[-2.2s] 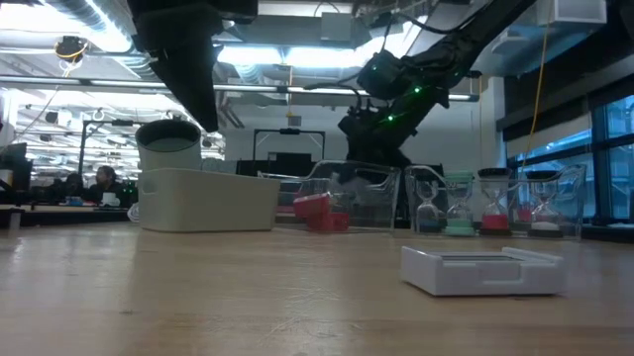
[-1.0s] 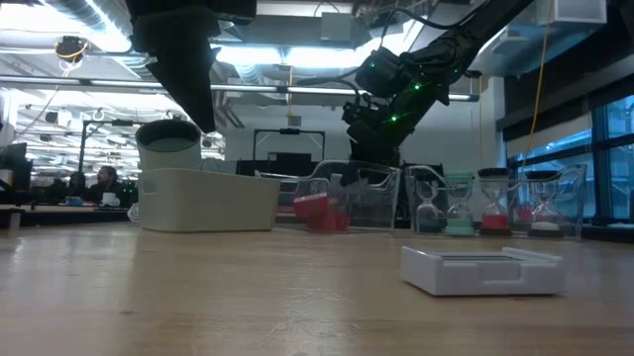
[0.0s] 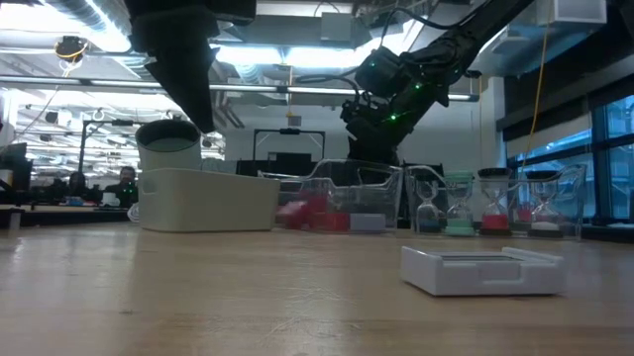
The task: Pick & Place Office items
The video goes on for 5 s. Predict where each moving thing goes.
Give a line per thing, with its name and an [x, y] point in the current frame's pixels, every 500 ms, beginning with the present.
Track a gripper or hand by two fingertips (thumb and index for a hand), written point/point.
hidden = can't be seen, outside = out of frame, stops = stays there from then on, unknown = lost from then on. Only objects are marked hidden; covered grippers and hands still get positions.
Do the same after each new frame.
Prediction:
white digital timer: [481, 271] [481, 271] [481, 271] [481, 271] [481, 271] [481, 271] [466, 267] [446, 263] [339, 110] [258, 96] [216, 120]
robot's left gripper: [204, 124]/[210, 133] [208, 126]/[216, 133] [314, 85]/[325, 65] [386, 153]/[408, 141] [442, 175]/[498, 151] [447, 249]/[513, 272] [418, 273]/[463, 301] [418, 257]/[438, 269] [324, 116]/[337, 110] [241, 85]/[251, 87] [196, 145]/[204, 152]
robot's right gripper: [339, 182]/[346, 184] [362, 128]/[370, 135] [419, 107]/[423, 119] [448, 102]/[450, 113] [458, 101]/[459, 114] [462, 96]/[463, 109] [461, 95]/[462, 108] [463, 96]/[463, 108] [477, 100]/[474, 111] [474, 103]/[469, 111] [466, 105]/[462, 108]

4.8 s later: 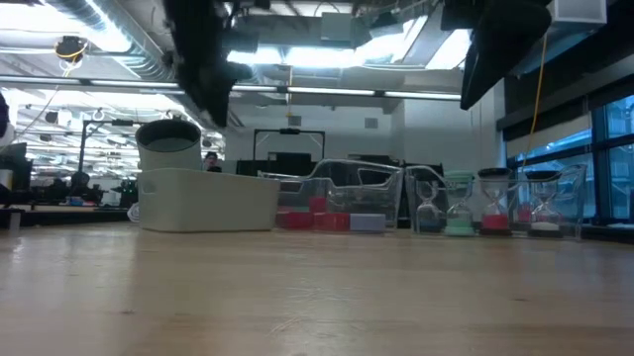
teal digital timer: hidden hidden hidden hidden hidden hidden hidden hidden hidden [16, 170] [210, 65]
robot's left gripper: [215, 122]/[223, 127] [185, 181]/[192, 187] [185, 194]/[192, 200] [183, 194]/[193, 200] [212, 162]/[225, 165] [153, 121]/[135, 94] outside outside outside outside [224, 70]/[210, 72]
robot's right gripper: [468, 106]/[464, 109] [461, 104]/[458, 107] [445, 99]/[447, 99] [445, 100]/[447, 99] [446, 100]/[448, 100] [446, 100]/[448, 100] [446, 99]/[447, 100] stops

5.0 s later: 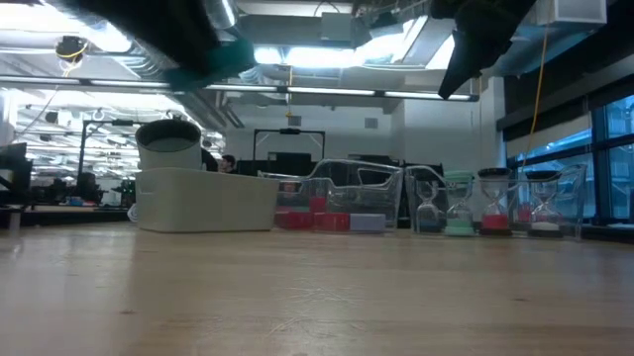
teal digital timer: [210, 65] [243, 100] [237, 133] [232, 146] hidden hidden hidden hidden hidden hidden hidden
robot's left gripper: [224, 70]/[210, 72] [247, 100]/[250, 106] [238, 134]/[243, 139] [232, 147]/[238, 152] [197, 174]/[204, 178] [193, 189]/[202, 189] [190, 194]/[201, 194] [188, 194]/[204, 193] [221, 163]/[238, 147] [185, 112]/[195, 60] outside

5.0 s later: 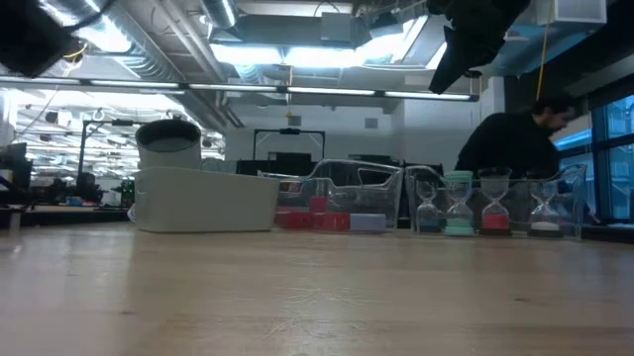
red digital timer: hidden hidden hidden hidden hidden [140, 168] [215, 132] [213, 150] [209, 173] [208, 187] hidden
black walkie-talkie: hidden [536, 165] [477, 157] [451, 143] [442, 118] [438, 118] [425, 129] [429, 129] [431, 126] [428, 132] [430, 138]
hand on the left: outside outside [459, 151]/[468, 157] [449, 139]/[457, 142] [441, 114]/[445, 113] [437, 113]/[442, 113] [429, 128]/[423, 130] [433, 127]/[427, 127] [435, 125]/[429, 125] [434, 131]/[427, 133] [436, 136]/[428, 137]
hand on the right: outside [535, 162]/[549, 163] [481, 153]/[479, 158] outside [511, 199]/[515, 211] [505, 202]/[506, 212] stops
robot's left gripper: outside outside outside outside outside [150, 155]/[165, 147] [212, 117]/[229, 117] [212, 132]/[228, 134] [205, 161]/[221, 164] [206, 174]/[221, 179] [206, 175]/[224, 180]

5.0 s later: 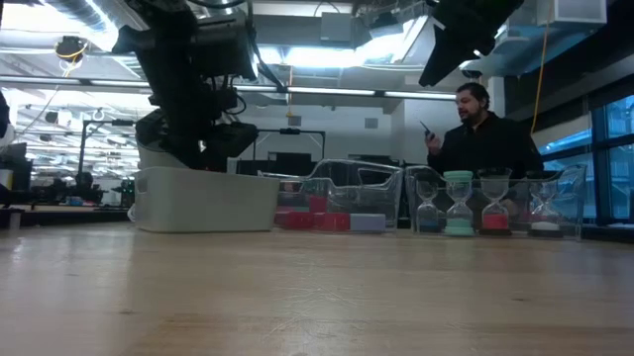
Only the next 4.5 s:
black walkie-talkie: [430, 138] [430, 142] [437, 134] [447, 125] [456, 115] [451, 113] [444, 116] [433, 125] [422, 134] [415, 139]
hand on the left: [436, 136]/[428, 137] [435, 141]/[428, 142] [440, 133]/[437, 135] [446, 122]/[448, 125] [453, 112]/[459, 116] [450, 110]/[456, 114] [444, 113]/[450, 117] [433, 122]/[439, 127] [422, 132]/[427, 136] [416, 137]/[420, 142]
hand on the right: [503, 203]/[504, 213] [503, 203]/[504, 213] [503, 203]/[504, 213] [503, 203]/[504, 213] [503, 203]/[504, 213] [503, 203]/[504, 213] [499, 202]/[500, 212] [487, 201]/[489, 211] [476, 200]/[477, 210] [469, 200]/[471, 210]
robot's left gripper: [206, 175]/[224, 180] [204, 177]/[226, 184] [244, 96]/[260, 93] [183, 20]/[195, 10] [129, 44]/[140, 33] [136, 75]/[141, 57] outside [153, 23]/outside [155, 71]/[136, 46] [155, 77]/[136, 54]
robot's right gripper: [422, 85]/[430, 85] [422, 85]/[430, 85] [421, 84]/[433, 83] [427, 89]/[433, 86] [429, 89]/[434, 92] [435, 84]/[435, 94] [432, 80]/[431, 92] [425, 87]/[420, 105] [436, 78]/[424, 105] [472, 65]/[458, 93]

